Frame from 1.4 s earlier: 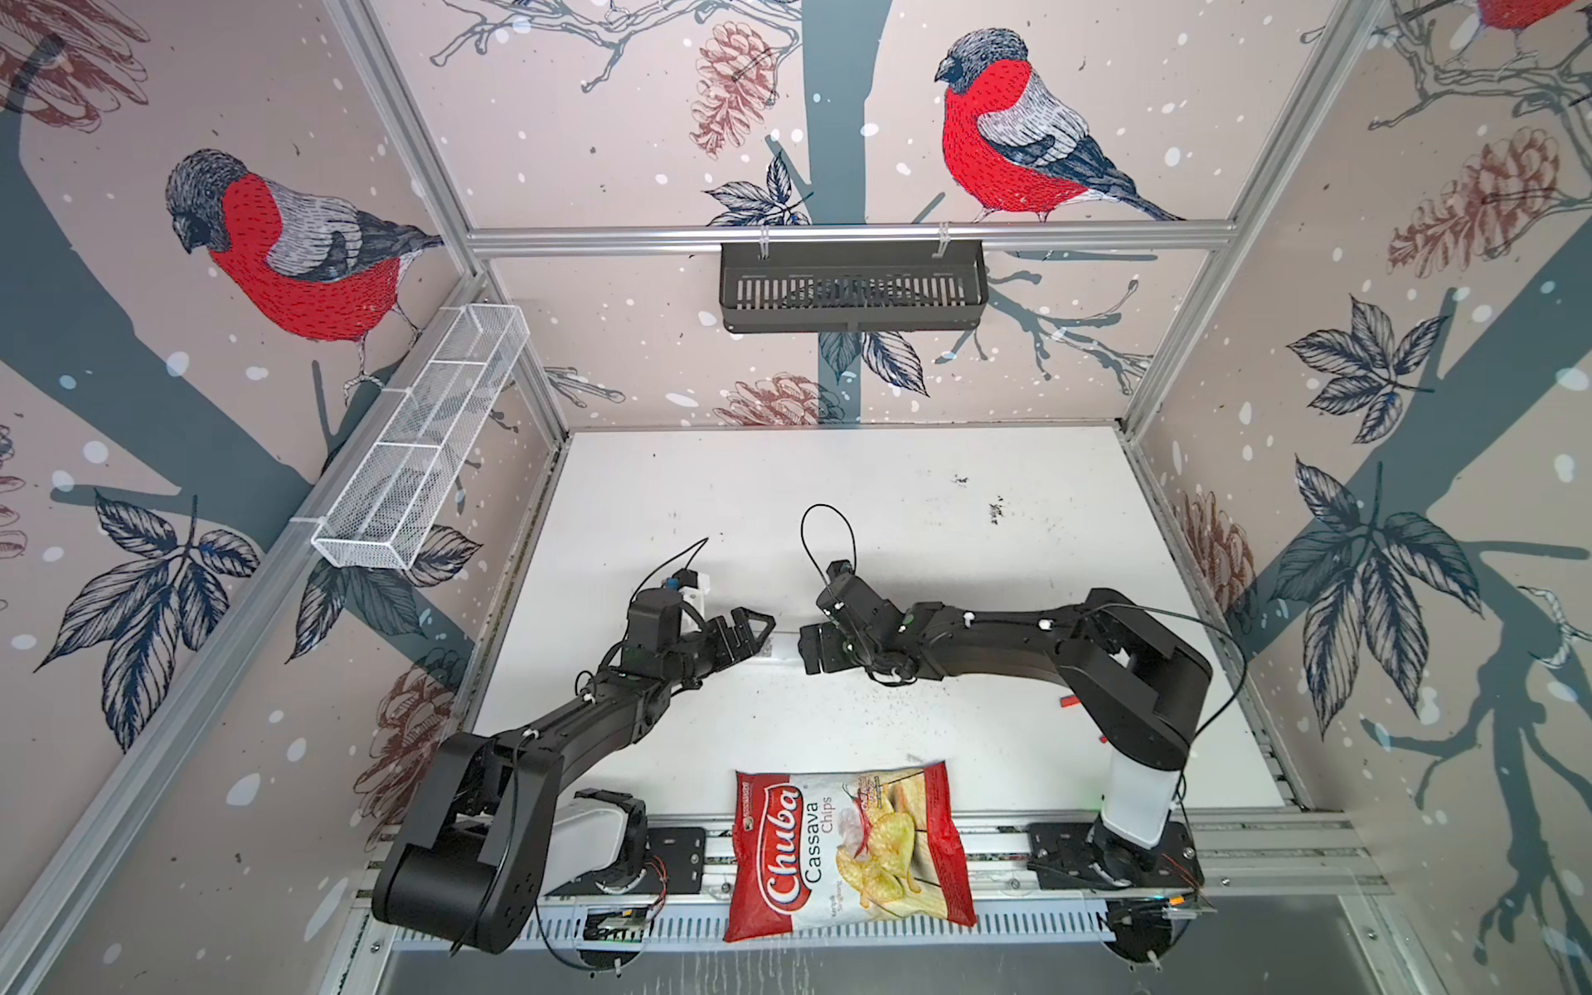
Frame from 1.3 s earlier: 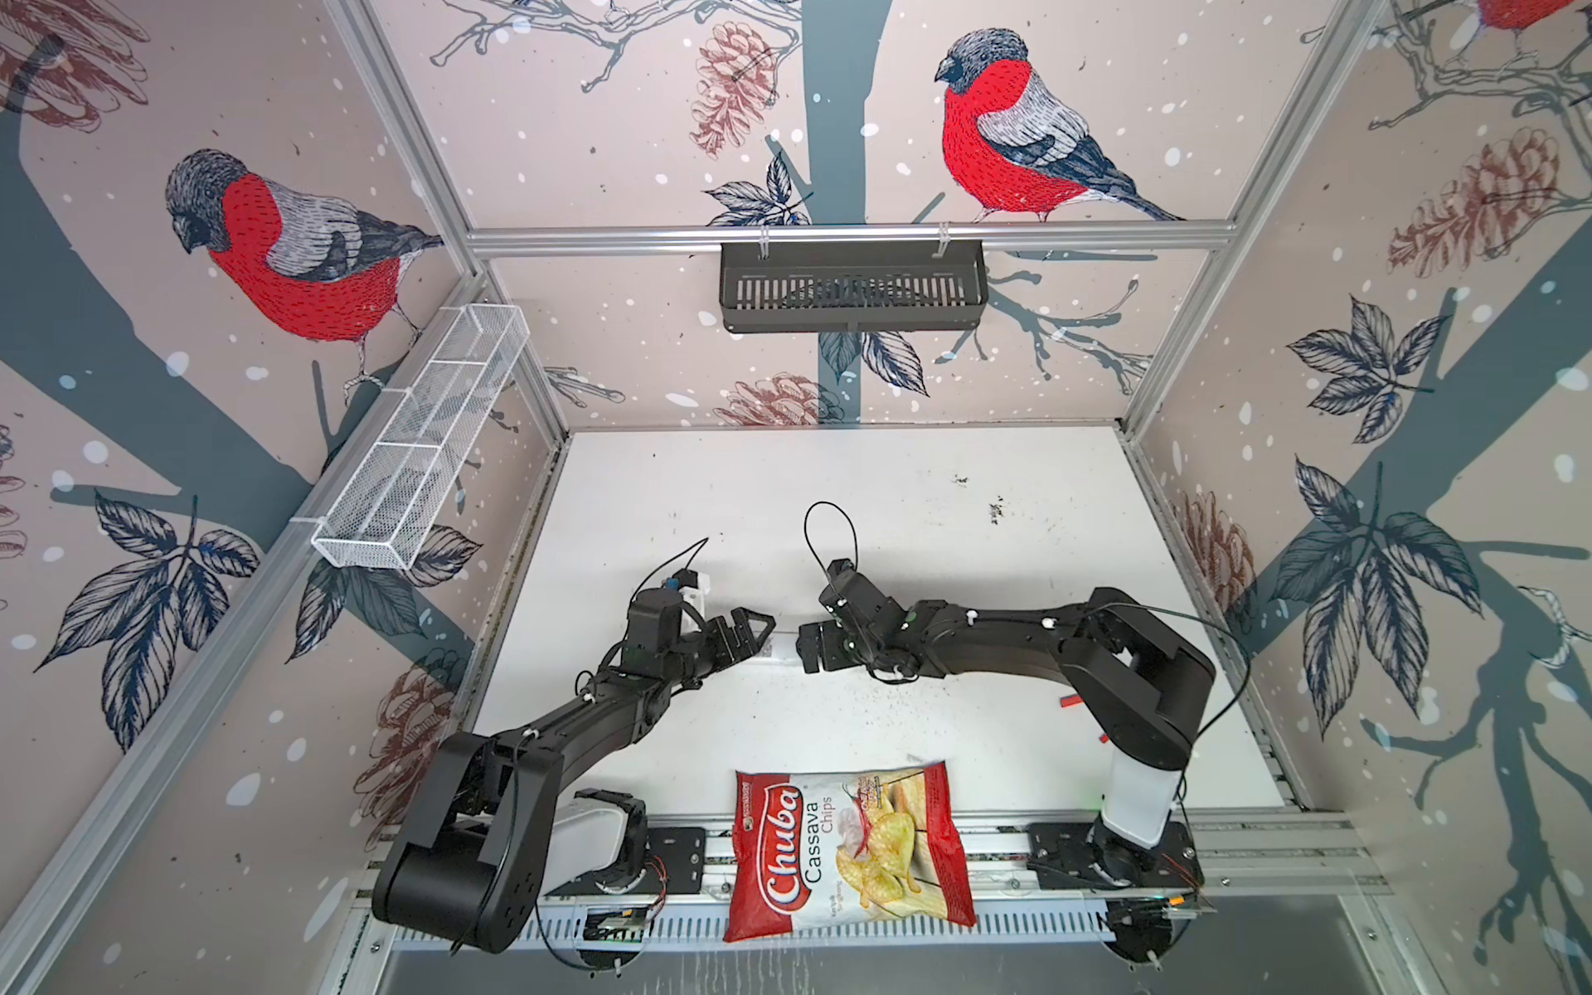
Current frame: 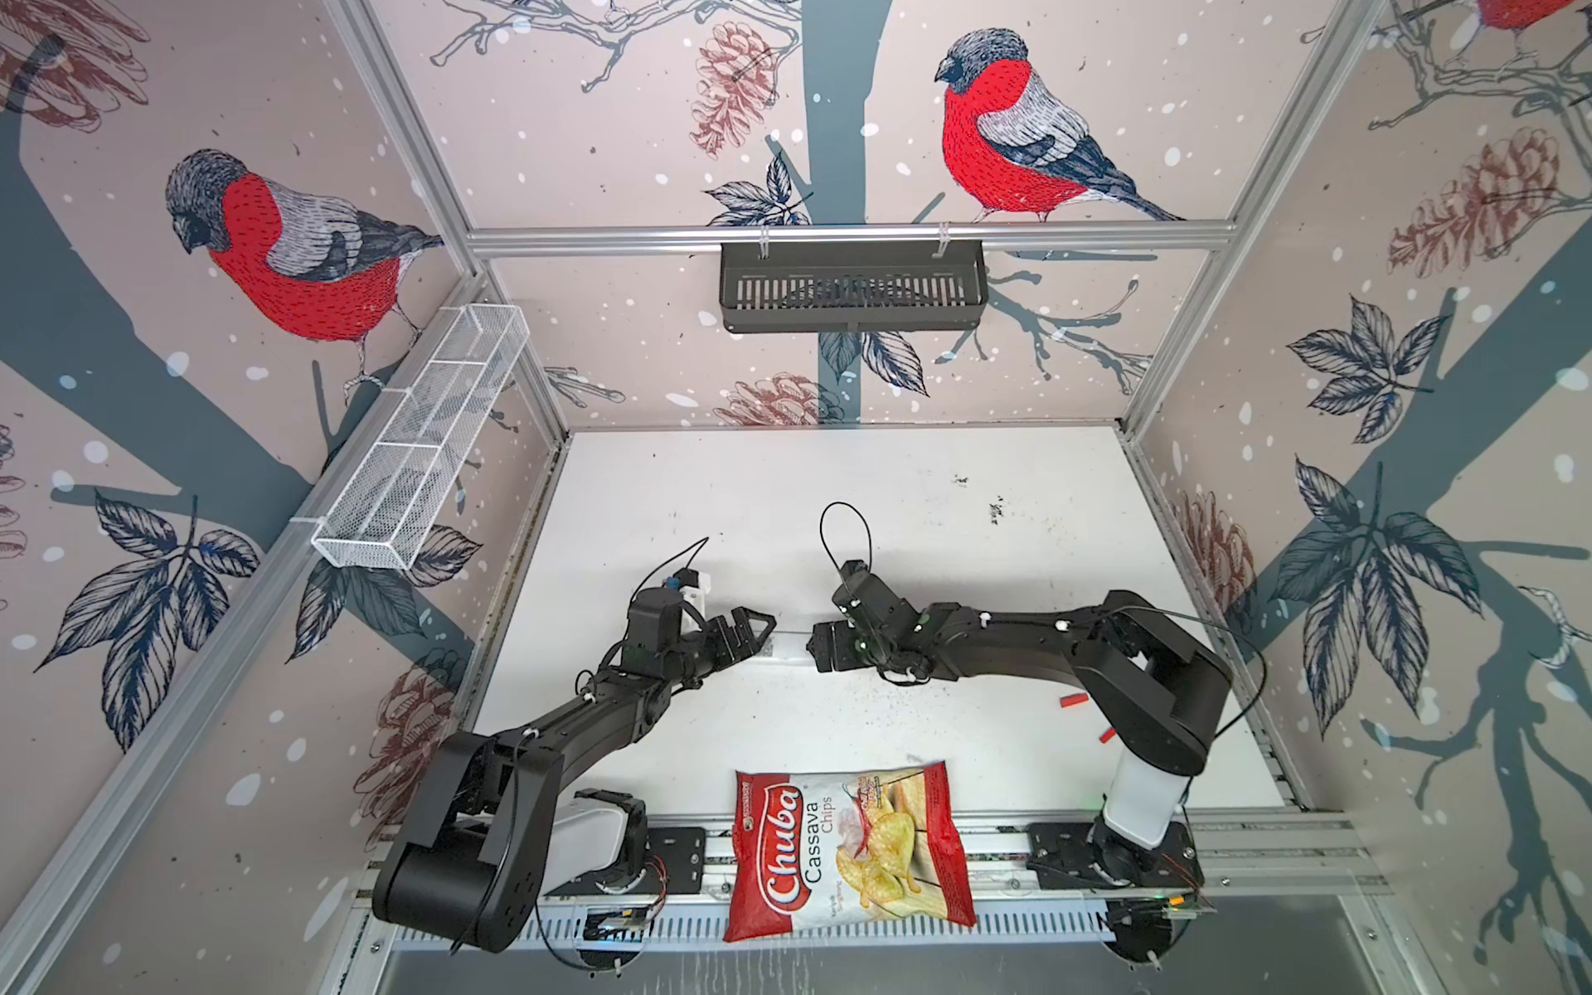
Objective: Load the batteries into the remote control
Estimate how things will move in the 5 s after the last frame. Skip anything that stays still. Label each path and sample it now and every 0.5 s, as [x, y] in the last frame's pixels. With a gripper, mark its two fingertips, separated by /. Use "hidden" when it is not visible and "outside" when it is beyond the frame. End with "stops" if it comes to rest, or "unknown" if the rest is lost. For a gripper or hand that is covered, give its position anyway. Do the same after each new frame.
left gripper: [774, 619]/[759, 649] [774, 619]/[759, 649] [772, 617]/[758, 646] [768, 610]/[755, 640] [771, 629]/[755, 658] [781, 632]/[761, 660] [794, 630]/[775, 655] [800, 636]/[783, 661] [804, 631]/[787, 657] [809, 600]/[793, 626] [820, 565]/[804, 590]
right gripper: [806, 647]/[821, 672] [814, 645]/[827, 672] [822, 641]/[837, 668] [832, 635]/[852, 658] [836, 630]/[860, 653] [833, 649]/[861, 668] [844, 639]/[872, 660] [920, 616]/[931, 640] [939, 617]/[947, 643] stops

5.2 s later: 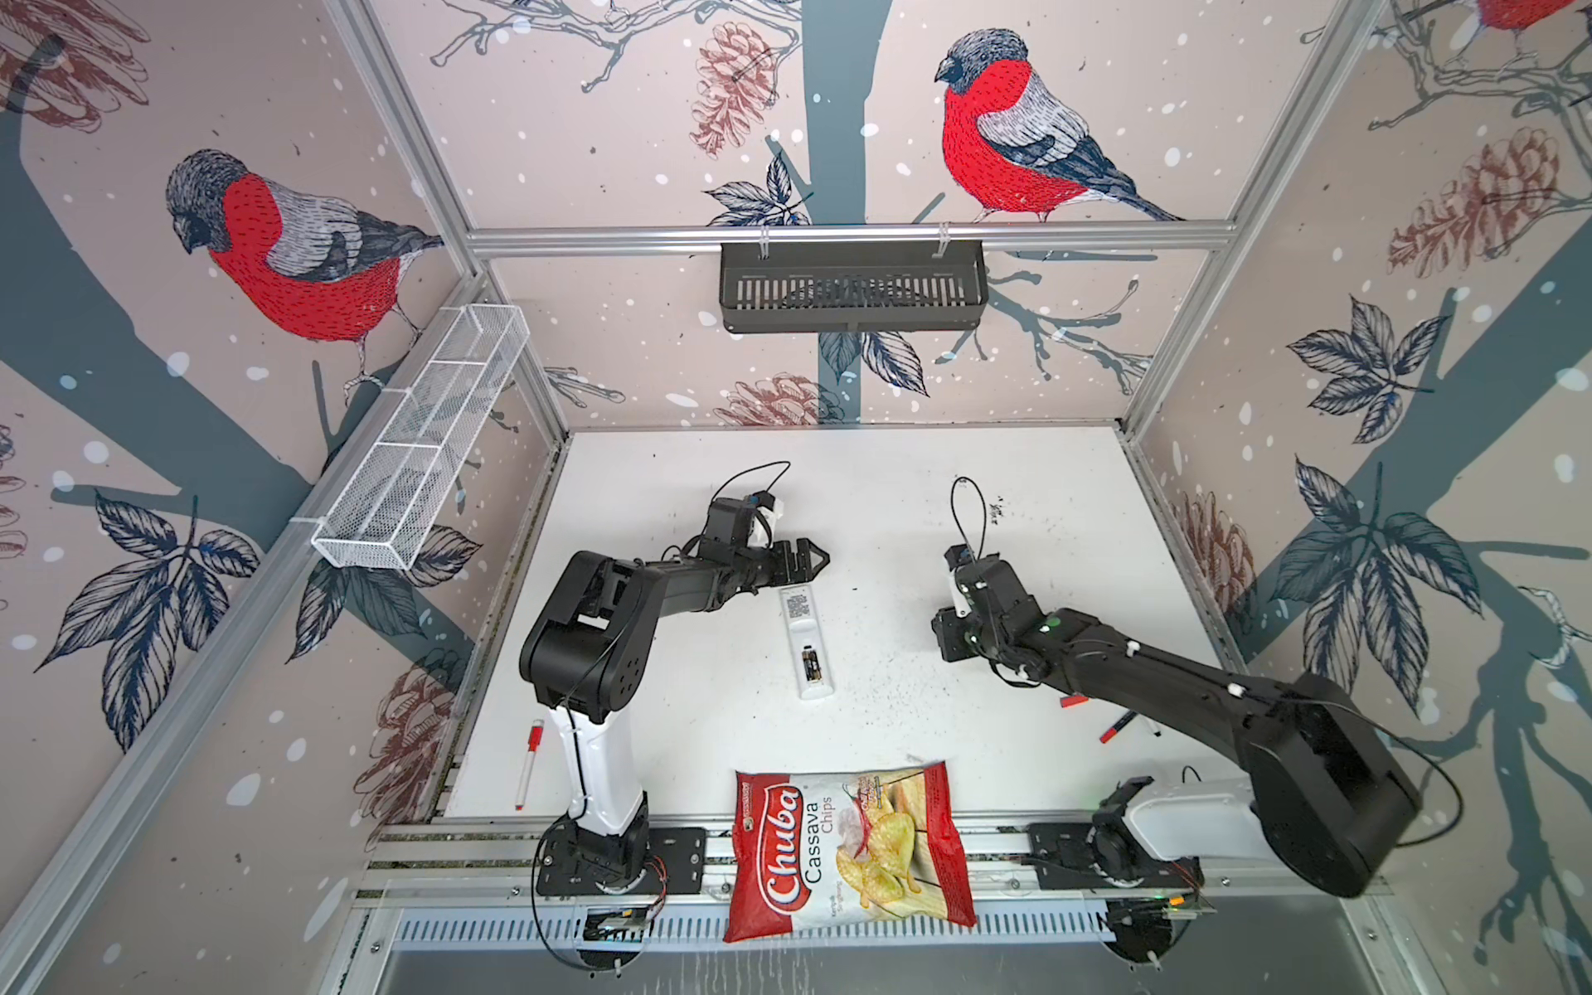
white remote control: [806, 642] [807, 649] [823, 682] stops
black battery: [811, 664] [812, 668] [834, 694] [838, 699] hidden hidden hidden hidden hidden hidden [843, 701]
left gripper: [828, 555]/[811, 580] [837, 577]/[817, 602] [817, 617]/[797, 645] [793, 622]/[776, 649] [789, 618]/[772, 647] [784, 615]/[769, 646] [781, 612]/[766, 644] [783, 614]/[768, 644] [797, 645]/[775, 677] [791, 646]/[771, 684] [782, 642]/[765, 686]
right gripper: [933, 627]/[948, 659] [927, 623]/[953, 665] [880, 647]/[920, 681] [838, 679]/[878, 707] [835, 685]/[872, 715] [831, 690]/[867, 723] [827, 694]/[861, 730] [824, 692]/[856, 731] [826, 687]/[862, 723] [812, 684]/[846, 714] [796, 682]/[826, 705]

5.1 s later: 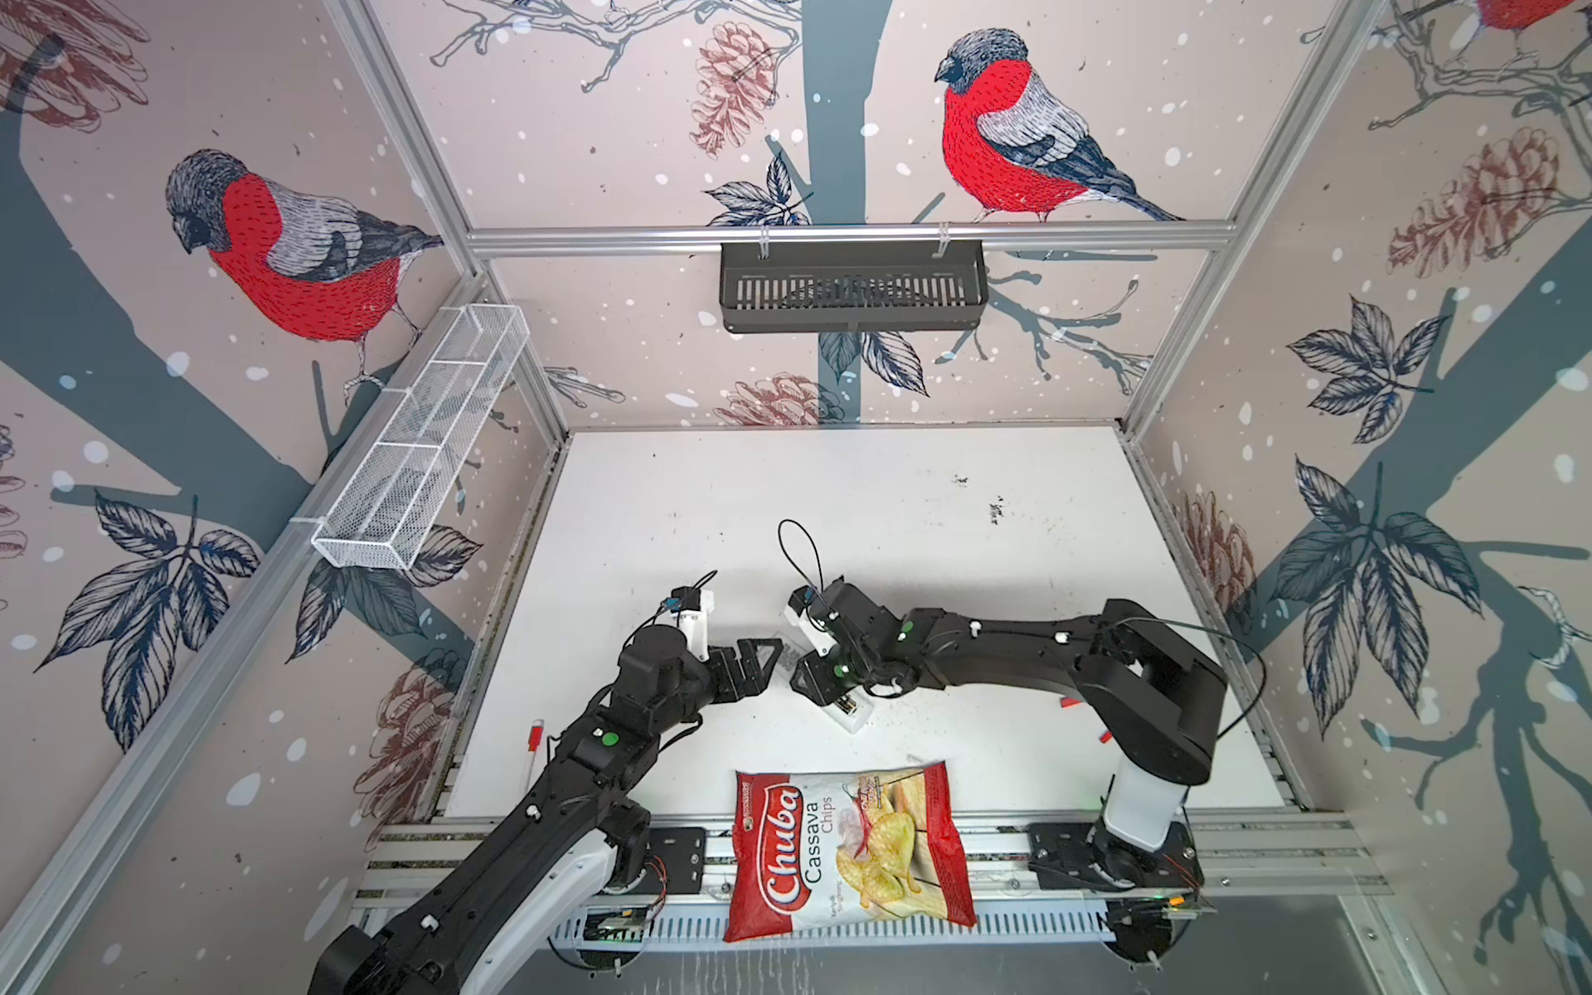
right gripper: [793, 682]/[823, 704] [803, 667]/[833, 694] [811, 674]/[841, 701] [827, 666]/[857, 690] [845, 659]/[875, 682] [872, 658]/[897, 685] [850, 668]/[877, 698] [854, 622]/[877, 652] [907, 604]/[919, 632] [904, 617]/[914, 644] [917, 643]/[927, 672]

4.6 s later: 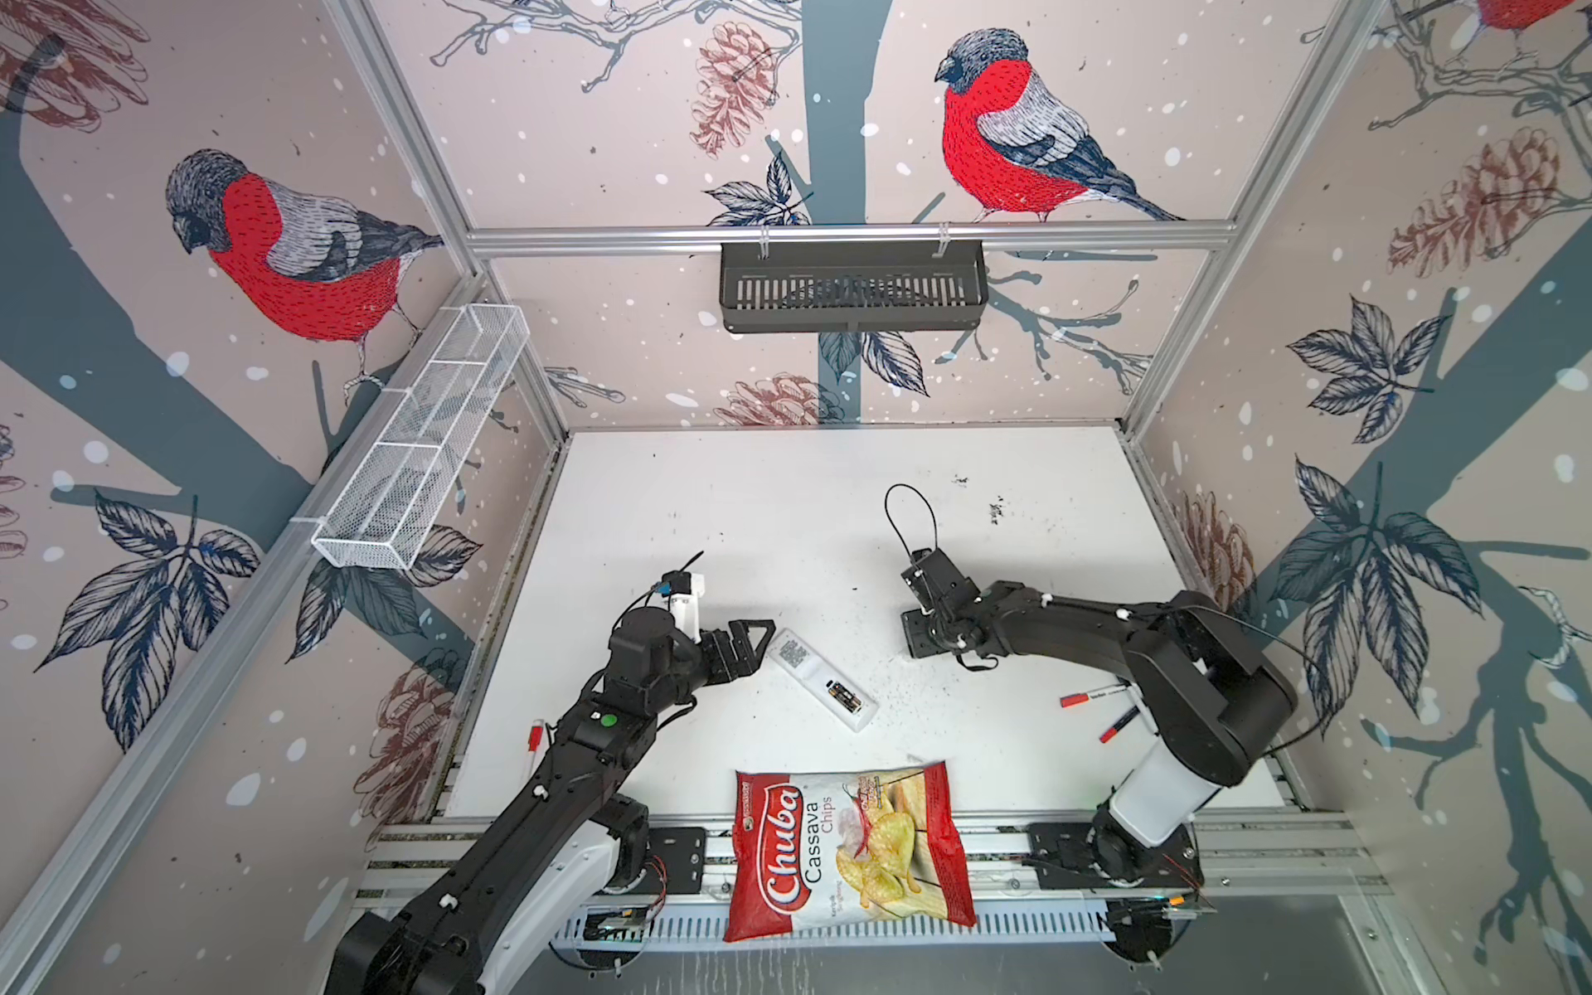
left gripper: [774, 622]/[756, 667] [774, 622]/[755, 669] [774, 622]/[754, 672] [774, 620]/[754, 670] [773, 618]/[754, 667] [771, 619]/[754, 667] [774, 622]/[756, 670] [784, 634]/[764, 679] [791, 644]/[771, 687] stops
right gripper: [903, 629]/[913, 657] [920, 647]/[930, 675] [938, 664]/[948, 694] [892, 639]/[905, 669] [881, 623]/[899, 653] [891, 635]/[912, 665] [895, 650]/[918, 681] [878, 676]/[910, 708] [850, 691]/[890, 721] [838, 694]/[878, 723] [834, 696]/[871, 727]

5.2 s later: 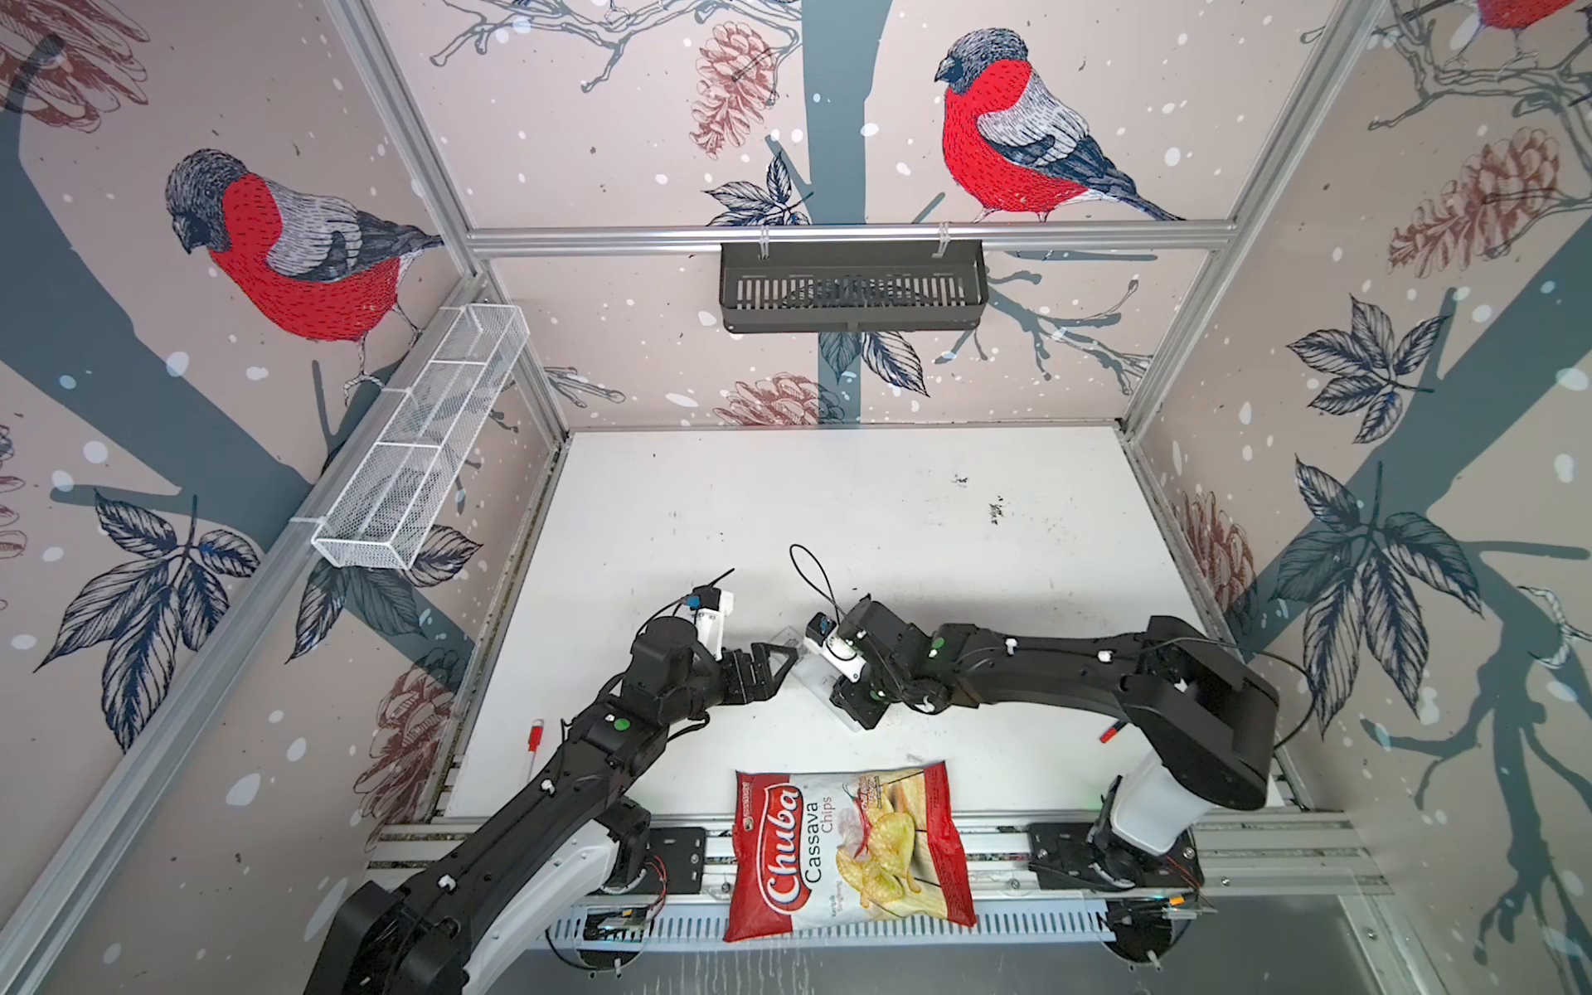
left gripper: [799, 652]/[774, 692] [799, 652]/[774, 693] [799, 652]/[774, 694] [799, 652]/[774, 694] [799, 652]/[774, 694] [799, 650]/[774, 692] [799, 649]/[774, 691] [806, 650]/[779, 691] [831, 665]/[798, 702] [862, 672]/[825, 703] [868, 672]/[831, 701]
right gripper: [833, 696]/[868, 729] [838, 696]/[874, 732] [847, 698]/[882, 735] [854, 701]/[886, 738] [847, 701]/[880, 739] [848, 703]/[882, 743] [852, 704]/[887, 741] [862, 694]/[898, 729] [881, 688]/[921, 722] [885, 709]/[925, 744] [883, 711]/[925, 746]

